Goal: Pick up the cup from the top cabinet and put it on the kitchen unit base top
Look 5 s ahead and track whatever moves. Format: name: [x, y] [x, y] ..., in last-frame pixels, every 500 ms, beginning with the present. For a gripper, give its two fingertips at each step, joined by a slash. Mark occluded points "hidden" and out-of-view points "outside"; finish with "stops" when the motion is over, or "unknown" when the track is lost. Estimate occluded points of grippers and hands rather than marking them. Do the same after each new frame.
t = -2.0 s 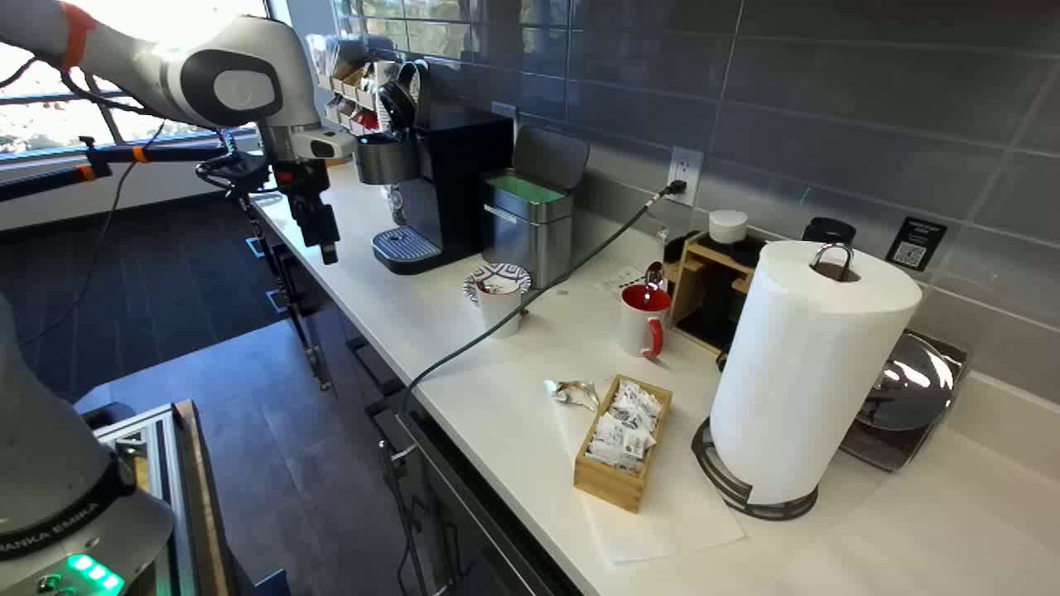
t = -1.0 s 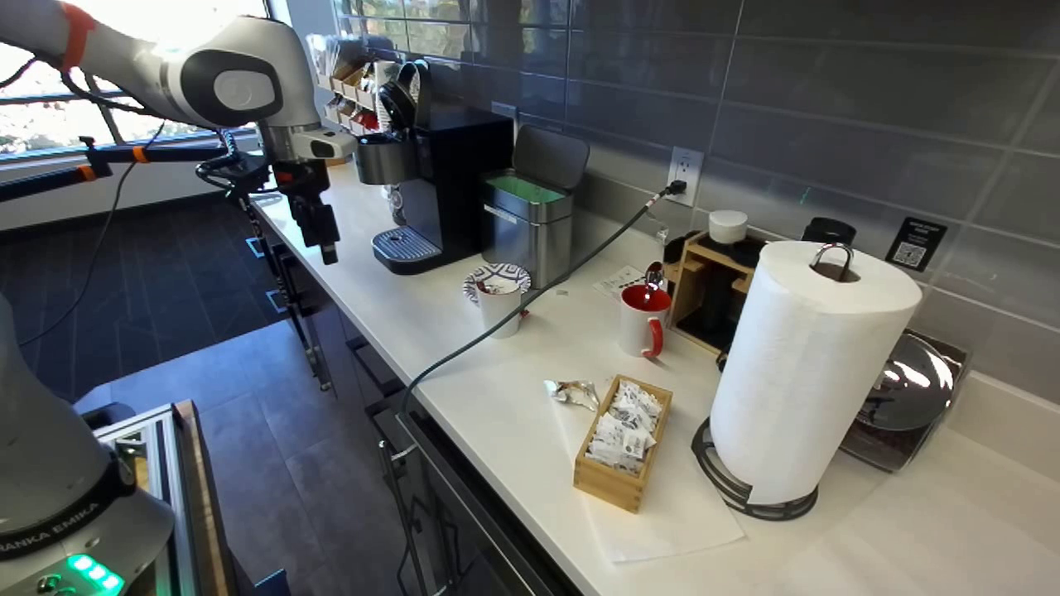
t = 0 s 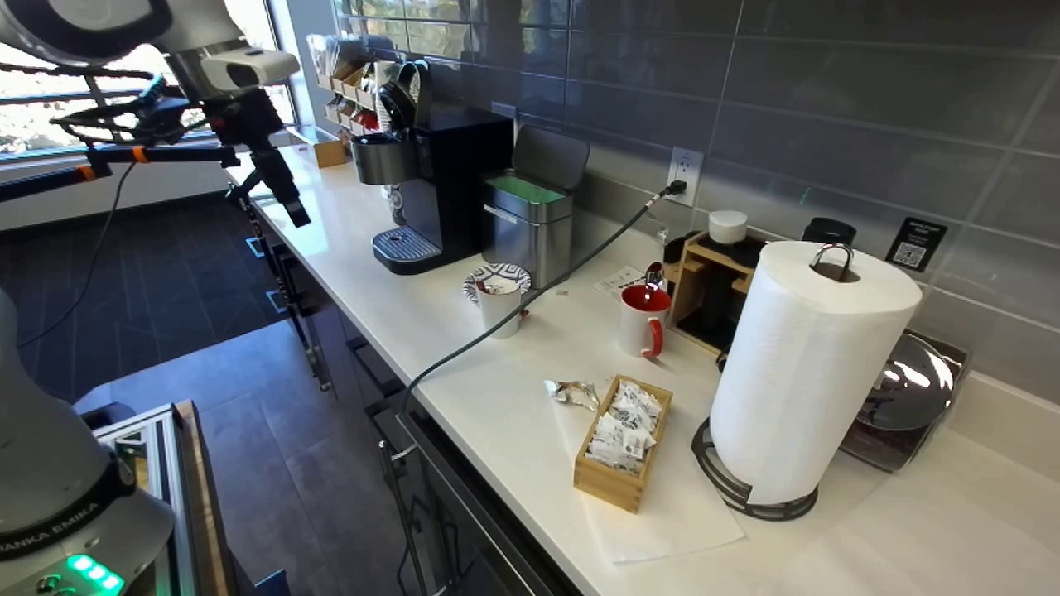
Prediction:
gripper: [305, 224]/[295, 207] [222, 136]/[243, 114] outside outside outside outside outside outside outside outside outside

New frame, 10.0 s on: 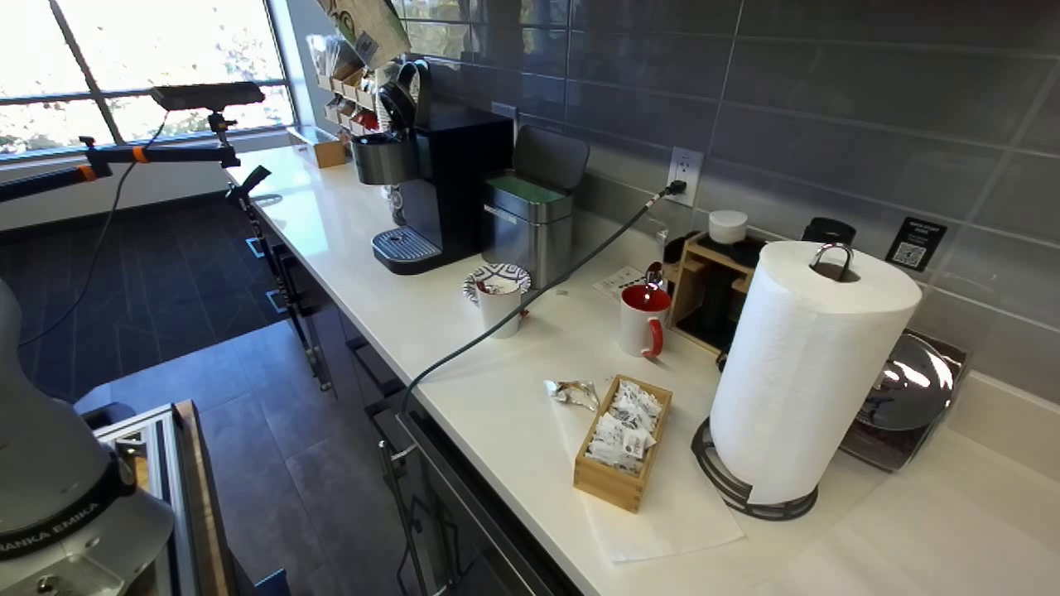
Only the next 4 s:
patterned paper cup: [366, 20] [342, 94] [325, 161] [328, 177] [352, 221] [355, 272] [362, 281] [370, 287] [374, 290]
gripper: outside [355, 81]/[353, 81] [338, 156]/[336, 155] [327, 174]/[326, 173] [373, 217]/[372, 217] [364, 274]/[363, 274] [368, 279]/[367, 279] [391, 284]/[383, 280] [407, 276]/[384, 266]

